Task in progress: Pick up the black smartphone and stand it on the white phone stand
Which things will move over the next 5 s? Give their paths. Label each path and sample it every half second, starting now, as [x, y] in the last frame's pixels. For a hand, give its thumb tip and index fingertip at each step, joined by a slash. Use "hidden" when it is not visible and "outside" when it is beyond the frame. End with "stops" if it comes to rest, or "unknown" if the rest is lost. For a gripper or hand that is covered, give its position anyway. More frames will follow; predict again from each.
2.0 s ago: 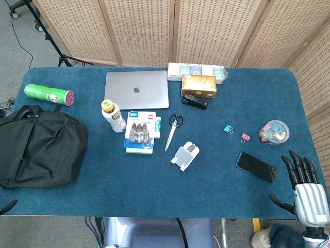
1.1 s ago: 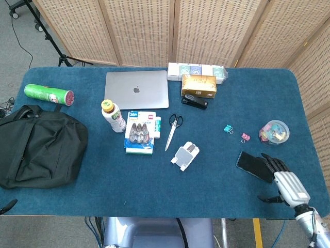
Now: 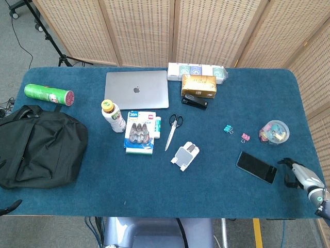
black smartphone: [256, 167] [256, 167] [252, 169] [240, 170] [230, 167] [226, 163] [226, 163] [226, 163] [226, 163] [226, 164] [227, 166]
left robot hand: [22, 200]/[6, 161] [23, 200]/[7, 160] [22, 200]/[7, 160] [22, 201]/[7, 160] [22, 201]/[6, 161] [23, 201]/[8, 161] [25, 201]/[11, 160] [30, 198]/[15, 158] [30, 198]/[19, 158] [31, 198]/[21, 158] [32, 199]/[23, 158]
right robot hand: [287, 174]/[277, 163] [285, 176]/[277, 165] [281, 181]/[271, 172] [263, 189]/[251, 183] [242, 195]/[231, 186] [229, 193]/[217, 178] [230, 181]/[213, 160] [232, 179]/[209, 156] [233, 182]/[207, 158] [231, 182]/[209, 160] [230, 180]/[214, 161]

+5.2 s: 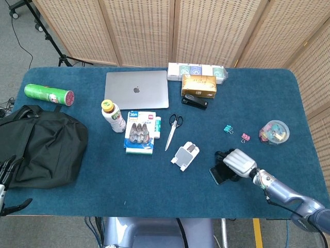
black smartphone: [227, 167] [233, 162] [220, 148] [202, 136] [192, 142] [190, 145] [190, 147] [190, 149] [187, 152] [186, 152] [184, 154]
left robot hand: [32, 199]/[23, 158] [32, 199]/[22, 159] [29, 200]/[18, 160] stops
right robot hand: [230, 179]/[216, 161] [235, 175]/[222, 157] [225, 161]/[209, 144] [200, 152]/[182, 141] [198, 151]/[170, 145] [197, 154]/[172, 144] [197, 156]/[173, 144] [197, 158]/[173, 144] [194, 160]/[171, 147] [193, 160]/[170, 148] [193, 161]/[169, 150]

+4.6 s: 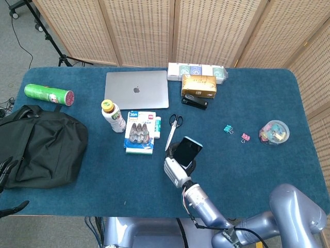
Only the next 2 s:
right robot hand: [194, 161]/[170, 148] [193, 161]/[169, 150] [194, 162]/[170, 150] [193, 162]/[175, 148] [194, 163]/[179, 148]

